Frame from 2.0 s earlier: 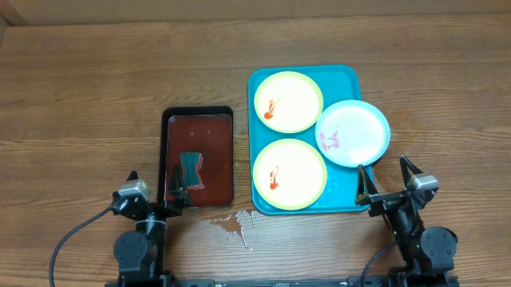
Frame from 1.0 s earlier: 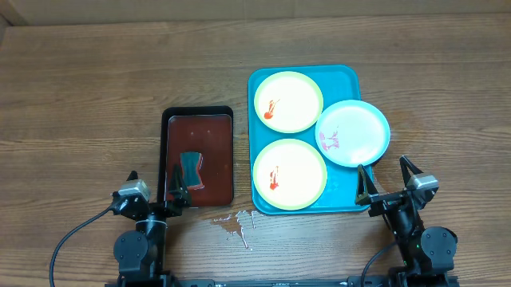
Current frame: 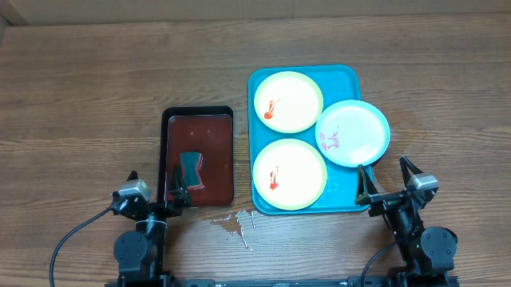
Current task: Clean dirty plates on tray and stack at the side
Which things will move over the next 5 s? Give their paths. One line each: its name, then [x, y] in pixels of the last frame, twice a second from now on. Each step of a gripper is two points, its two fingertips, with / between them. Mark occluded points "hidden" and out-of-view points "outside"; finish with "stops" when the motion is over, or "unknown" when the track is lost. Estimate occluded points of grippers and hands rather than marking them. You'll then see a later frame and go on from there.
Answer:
robot's left gripper: [136, 173]/[174, 166] [136, 173]/[174, 166] [136, 173]/[174, 166] [136, 173]/[174, 166] [136, 173]/[174, 166] [138, 172]/[176, 165] [143, 172]/[182, 167] [149, 159]/[188, 143] [181, 154]/[218, 147] [174, 157]/[209, 149] [175, 173]/[199, 165]
robot's right gripper: [361, 165]/[400, 158] [361, 165]/[400, 158] [361, 165]/[400, 158] [362, 163]/[402, 154] [363, 164]/[405, 153] [358, 123]/[399, 117] [353, 146]/[383, 150] [326, 173]/[348, 177] [322, 173]/[333, 175] [326, 169]/[326, 169] [326, 169]/[326, 169]

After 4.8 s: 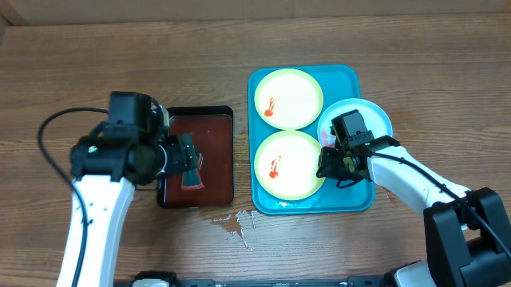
green and red sponge: [192, 171] [192, 171] [192, 166] [191, 161] [197, 157] [199, 156] [202, 161] [243, 148] [270, 154] [283, 164] [280, 166]
robot's left gripper: [166, 166]/[196, 155] [182, 173]/[199, 167] [193, 176]/[193, 176] [190, 159]/[190, 158] [198, 159]/[199, 159] [198, 159]/[198, 159] [201, 156]/[201, 156] [234, 132]/[234, 131] [275, 162]/[275, 162] [288, 160]/[288, 160] [284, 174]/[284, 174]

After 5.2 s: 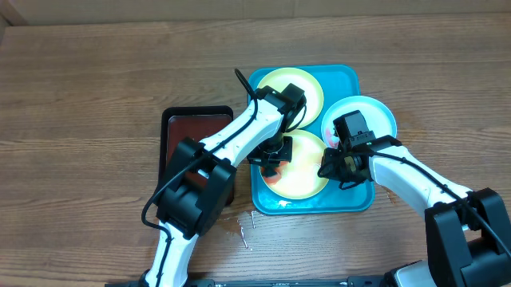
yellow plate: [294, 164] [294, 164] [292, 165] [291, 166] [291, 166] [294, 168] [285, 164] [249, 144] [212, 125] [208, 129] [204, 132]
green and red sponge: [272, 168] [293, 155] [282, 169] [275, 159] [252, 143] [208, 159] [198, 179] [198, 179] [198, 179] hidden hidden
robot's left gripper: [269, 167]/[269, 167] [297, 155]/[297, 155] [289, 176]/[289, 176] [270, 166]/[270, 166] [258, 132]/[258, 132] [196, 178]/[197, 177] [172, 165]/[198, 155] [140, 150]/[170, 128] [133, 159]/[169, 136] stops
robot's right gripper: [329, 171]/[329, 171] [329, 171]/[329, 171] [328, 172]/[328, 172] [327, 172]/[327, 172] [327, 172]/[327, 172] [328, 174]/[328, 174] [333, 153]/[333, 153] [269, 119]/[269, 118] [257, 122]/[257, 122] [252, 118]/[252, 118] [246, 122]/[246, 122]

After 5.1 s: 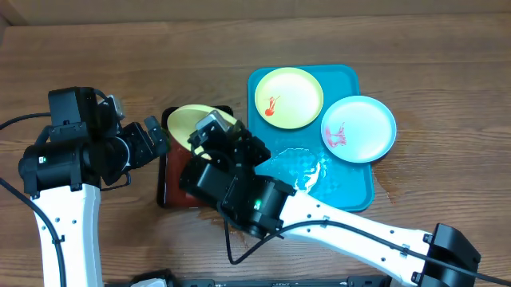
yellow plate: [203, 133] [201, 136] [202, 134] [210, 129] [249, 129] [324, 136] [399, 143] [416, 147] [408, 148] stops
robot's right gripper: [242, 125]/[242, 125] [240, 127]/[240, 127] [240, 127]/[240, 127] [245, 122]/[245, 122] [279, 115]/[279, 115] [463, 110]/[463, 110] [460, 173]/[460, 173] [421, 175]/[431, 186] [411, 131]/[424, 141] [387, 139]/[395, 143] [394, 146]/[394, 146]

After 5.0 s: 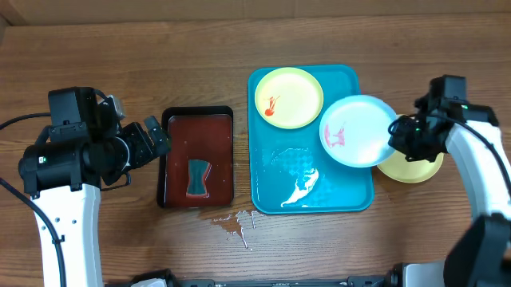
light blue plate: [359, 131] [302, 158] [301, 167] [301, 167] [301, 167] [301, 167] [301, 167] [301, 167] [299, 166] [296, 164] [295, 163]
green and red sponge: [198, 179] [198, 179] [198, 179] [198, 179] [198, 179] [197, 179] [192, 162] [190, 163] [192, 160] [196, 153] [196, 154]
robot's left gripper: [130, 160]/[167, 136] [130, 160]/[167, 136] [131, 159]/[167, 135] [166, 163]/[195, 151] [186, 177]/[201, 173] [198, 183]/[198, 183] [190, 159]/[191, 159] [189, 160]/[189, 160] [187, 156]/[188, 156] [195, 150]/[196, 150] [194, 152]/[194, 152]
robot's right gripper: [394, 146]/[394, 146] [339, 167]/[339, 167] [337, 157]/[348, 162] [344, 148]/[356, 151] [342, 150]/[355, 153] [343, 150]/[355, 153] [352, 148]/[366, 152] [338, 152]/[349, 154] [333, 167]/[337, 168] [330, 167]/[330, 167] [330, 167]/[330, 167]

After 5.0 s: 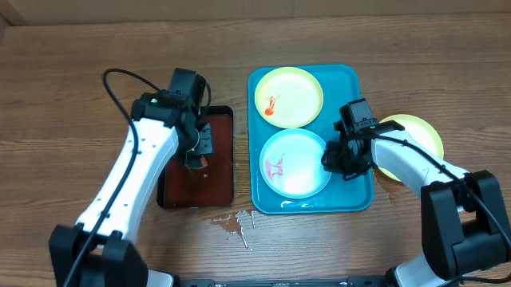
green and red sponge: [196, 154] [224, 157] [253, 161] [282, 164] [282, 163] [289, 167] [273, 165] [289, 157] [287, 158] [273, 162] [300, 157]
robot's left gripper: [194, 152]/[194, 152] [203, 136]/[203, 136] [292, 130]/[293, 130] [283, 159]/[283, 159] [280, 155]/[280, 155] [293, 172]/[293, 172] [265, 163]/[266, 163] [297, 145]/[297, 144] [294, 171]/[294, 171] [263, 160]/[263, 160] [310, 162]/[310, 162]

